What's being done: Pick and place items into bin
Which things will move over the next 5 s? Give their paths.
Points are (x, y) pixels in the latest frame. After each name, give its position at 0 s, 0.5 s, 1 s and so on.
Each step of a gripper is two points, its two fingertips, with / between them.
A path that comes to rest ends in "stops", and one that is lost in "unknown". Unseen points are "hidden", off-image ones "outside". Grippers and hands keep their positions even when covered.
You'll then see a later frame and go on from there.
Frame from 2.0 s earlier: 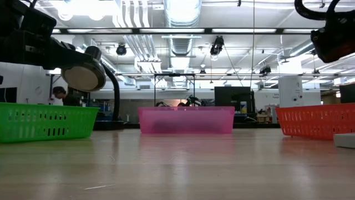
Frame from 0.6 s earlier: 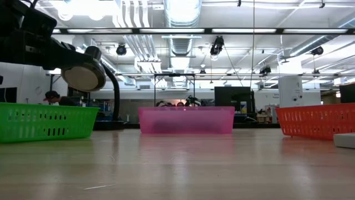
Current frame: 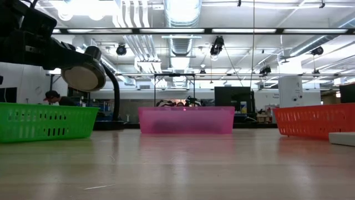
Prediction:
flat white box: (344, 139) (349, 137) (353, 137) stops

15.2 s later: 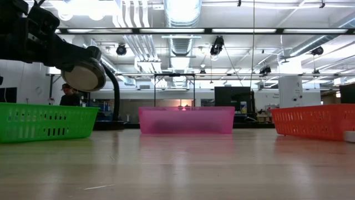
robot's right gripper: outside outside outside outside outside outside outside outside outside/(347, 108) outside/(330, 58) outside

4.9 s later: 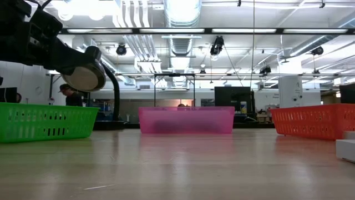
white box with red stripe: (348, 151) (348, 151) (343, 152) (338, 154) (333, 156) (331, 157) (325, 156) (318, 155) (313, 155) stops
robot's right gripper: outside outside outside outside outside outside outside outside outside/(353, 77) outside outside/(311, 33)

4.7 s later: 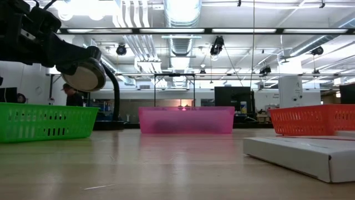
white box with red stripe: (313, 155) (313, 155) (313, 155) (313, 155) (314, 155) (314, 154) (315, 156) (317, 160) (321, 162) (326, 162) (333, 163)
robot's left gripper: (90, 57)/(90, 57) (90, 61)/(90, 61) (90, 73)/(90, 73) (90, 79)/(90, 79) (90, 82)/(90, 82) (90, 82)/(90, 82) (90, 82)/(90, 82) (90, 81)/(90, 81) (90, 84)/(90, 84) stops
robot's right gripper: outside outside/(306, 66) outside/(278, 104) (352, 110)/(273, 120) outside/(292, 144) outside/(309, 160) outside/(327, 184) outside/(335, 192) outside outside outside

